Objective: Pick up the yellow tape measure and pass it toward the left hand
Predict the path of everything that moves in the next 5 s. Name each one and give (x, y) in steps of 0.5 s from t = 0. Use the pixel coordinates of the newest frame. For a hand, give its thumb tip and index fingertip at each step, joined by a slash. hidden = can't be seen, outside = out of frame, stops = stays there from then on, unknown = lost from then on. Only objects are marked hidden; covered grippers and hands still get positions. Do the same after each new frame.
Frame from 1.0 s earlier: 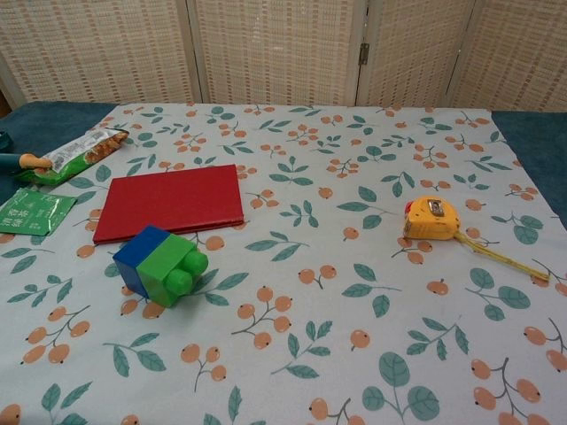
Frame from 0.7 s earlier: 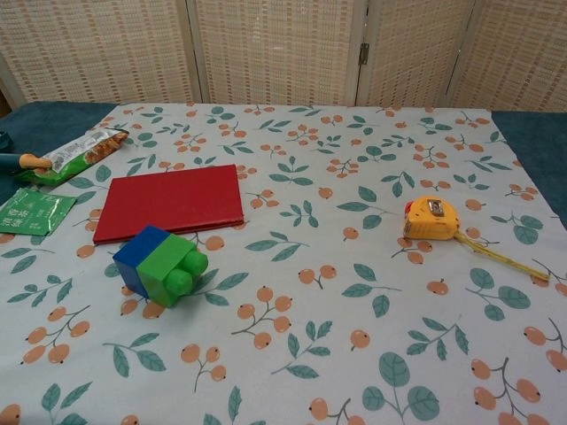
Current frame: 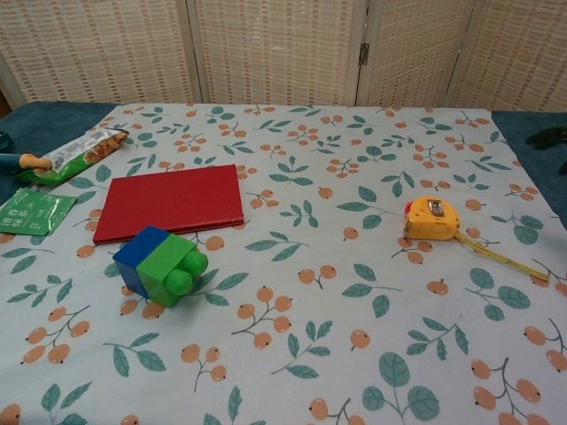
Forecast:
yellow tape measure: (432, 219) (432, 219) (432, 219) (426, 211) (399, 186) (340, 165) (298, 163) (281, 167) (278, 173) stops
left robot hand: outside outside outside outside outside (147, 135)/(168, 38) (235, 153)/(258, 54) (263, 161)/(283, 64) (263, 166)/(281, 71) (262, 169)/(280, 76) (260, 165)/(276, 80)
right robot hand: (559, 173)/(526, 142) (473, 238)/(439, 173) (443, 236)/(413, 179) (434, 224)/(410, 187) (406, 200)/(390, 162) (347, 181)/(340, 138) (305, 180)/(299, 134) (287, 186)/(280, 139) (284, 191)/(275, 145) stops

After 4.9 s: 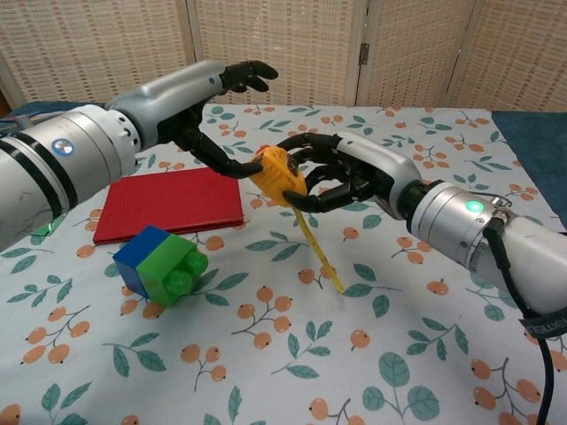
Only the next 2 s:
yellow tape measure: (277, 176) (280, 176) (282, 175) (288, 174) (338, 176)
left robot hand: (261, 167)/(277, 75) (254, 156)/(271, 101) (249, 149)/(255, 140) (245, 146)/(246, 141) (197, 121)/(199, 114)
right robot hand: (283, 195)/(275, 148) (287, 194)/(279, 148) (290, 193)/(282, 148) (296, 191)/(287, 148) (346, 191)/(331, 150)

